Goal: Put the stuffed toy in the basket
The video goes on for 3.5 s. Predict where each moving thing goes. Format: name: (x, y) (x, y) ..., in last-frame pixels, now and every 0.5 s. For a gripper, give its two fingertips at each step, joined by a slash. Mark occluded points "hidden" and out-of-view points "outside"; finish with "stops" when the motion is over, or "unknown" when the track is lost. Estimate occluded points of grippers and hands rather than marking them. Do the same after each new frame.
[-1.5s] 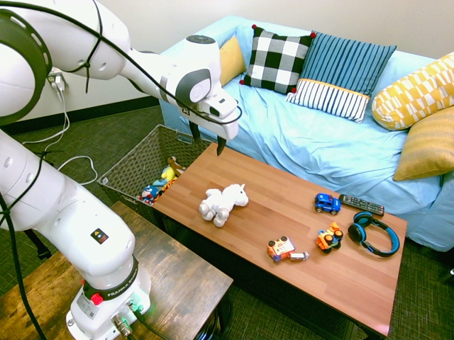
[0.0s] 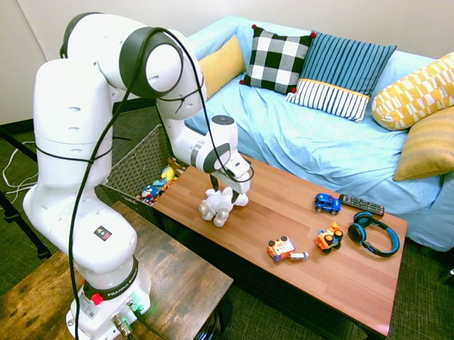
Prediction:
white stuffed horse: (223, 203) (223, 203) (223, 205) (218, 198) (197, 162) (169, 149) (168, 156) (166, 162)
robot gripper: (216, 191)/(233, 203) (221, 196)/(236, 209) (223, 199)/(233, 208) (218, 190)/(227, 198) (196, 154)/(205, 161) (168, 140)/(177, 146) (166, 147)/(176, 152) (164, 154)/(174, 159)

